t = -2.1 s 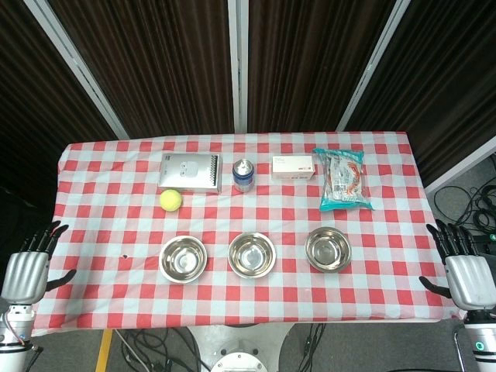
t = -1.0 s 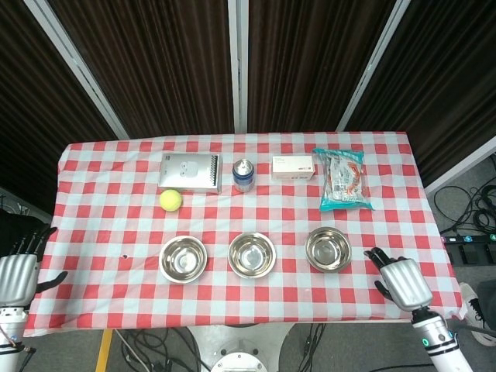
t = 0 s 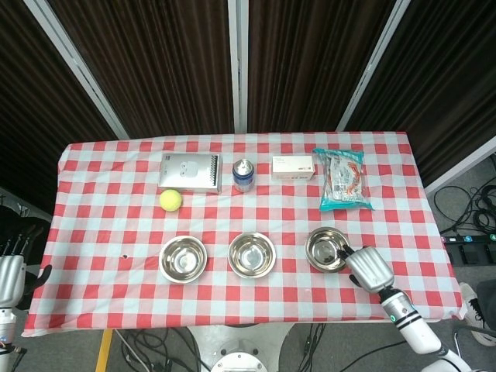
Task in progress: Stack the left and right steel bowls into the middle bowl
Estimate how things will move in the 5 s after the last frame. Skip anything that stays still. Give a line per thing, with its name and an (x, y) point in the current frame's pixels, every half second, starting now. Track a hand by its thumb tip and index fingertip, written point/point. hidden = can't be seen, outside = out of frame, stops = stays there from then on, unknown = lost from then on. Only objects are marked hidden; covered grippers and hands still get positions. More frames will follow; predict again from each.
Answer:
steel bowl: (328, 250) (328, 250) (327, 249) (331, 247) (323, 244) (282, 248) (254, 253) stops
left robot hand: (50, 266)/(42, 227) (43, 265)/(36, 228) (43, 266)/(36, 229) (44, 267)/(36, 229) (45, 267)/(38, 230) (47, 268)/(40, 231) (46, 268)/(39, 232) (49, 267)/(42, 231) (65, 269)/(62, 233) (100, 279)/(106, 244) (140, 292)/(156, 259)
right robot hand: (350, 276)/(338, 253) (342, 270)/(329, 248) (338, 268)/(325, 249) (338, 268)/(325, 250) (329, 268)/(316, 250) (292, 271)/(277, 253) (269, 274)/(252, 255) (287, 259)/(267, 235) (362, 252)/(353, 209) (405, 256)/(405, 202) (408, 256)/(411, 202)

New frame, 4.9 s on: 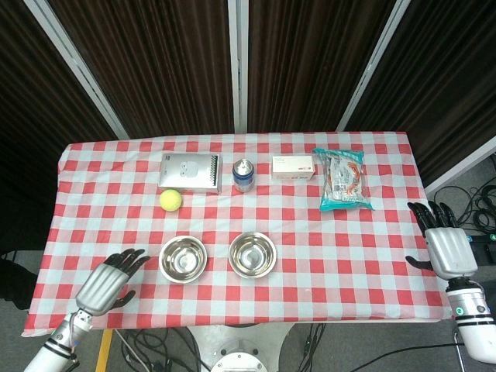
steel bowl: (183, 259) (183, 259) (183, 259) (183, 259) (183, 259) (184, 259) (188, 258) (197, 255) (227, 250) (244, 251) (252, 253)
left robot hand: (134, 291)/(150, 257) (163, 295)/(183, 267) (167, 291)/(185, 270) (164, 286)/(179, 270) (168, 282)/(182, 267) (172, 280)/(184, 266) (176, 279)/(188, 265) (185, 276)/(197, 261) (215, 270)/(226, 258) (233, 272)/(244, 260) (240, 274)/(251, 263)
right robot hand: (406, 257)/(408, 204) (416, 251)/(423, 196) (422, 248)/(430, 193) (422, 247)/(431, 192) (425, 246)/(434, 191) (428, 245)/(438, 190) (429, 243)/(441, 189) (435, 241)/(448, 185) (445, 234)/(465, 177) (451, 228)/(479, 171) (455, 225)/(486, 169)

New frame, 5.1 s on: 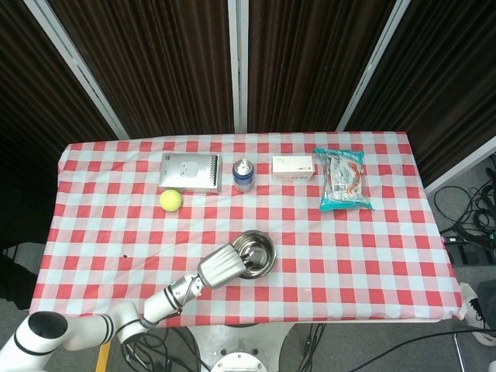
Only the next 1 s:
left robot hand: (241, 274)/(253, 263) (225, 258)/(238, 249) (129, 246)/(134, 213)
right robot hand: (456, 225)/(487, 169) (454, 225)/(487, 169) (430, 244)/(444, 190)

